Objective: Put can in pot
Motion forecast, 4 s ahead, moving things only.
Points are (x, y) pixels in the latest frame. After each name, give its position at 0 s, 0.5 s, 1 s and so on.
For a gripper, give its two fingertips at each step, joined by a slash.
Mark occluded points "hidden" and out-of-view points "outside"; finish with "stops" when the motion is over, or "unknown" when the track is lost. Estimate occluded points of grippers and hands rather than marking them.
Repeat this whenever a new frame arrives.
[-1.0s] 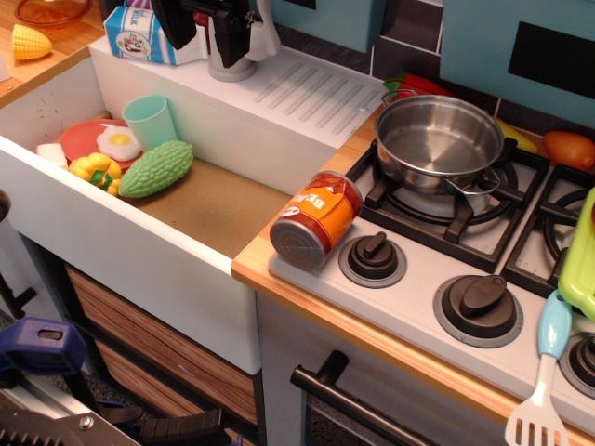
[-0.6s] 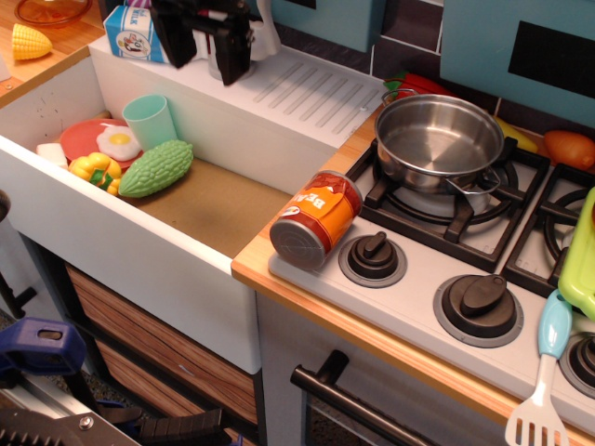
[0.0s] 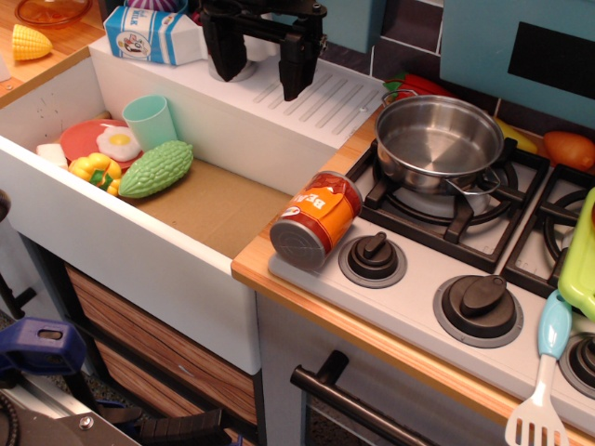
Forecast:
orange can of beans: (316, 219) (316, 219) (316, 219) (316, 220) (318, 221) (309, 208) (304, 146) (372, 65) (423, 75)
black robot gripper: (227, 81)/(289, 100) (260, 120)/(331, 145) (284, 159)/(358, 189) (278, 177)/(348, 208) (285, 219)/(351, 246) (279, 207)/(345, 236) (276, 153)/(341, 178) (346, 72)/(408, 97) (393, 81)/(456, 102)

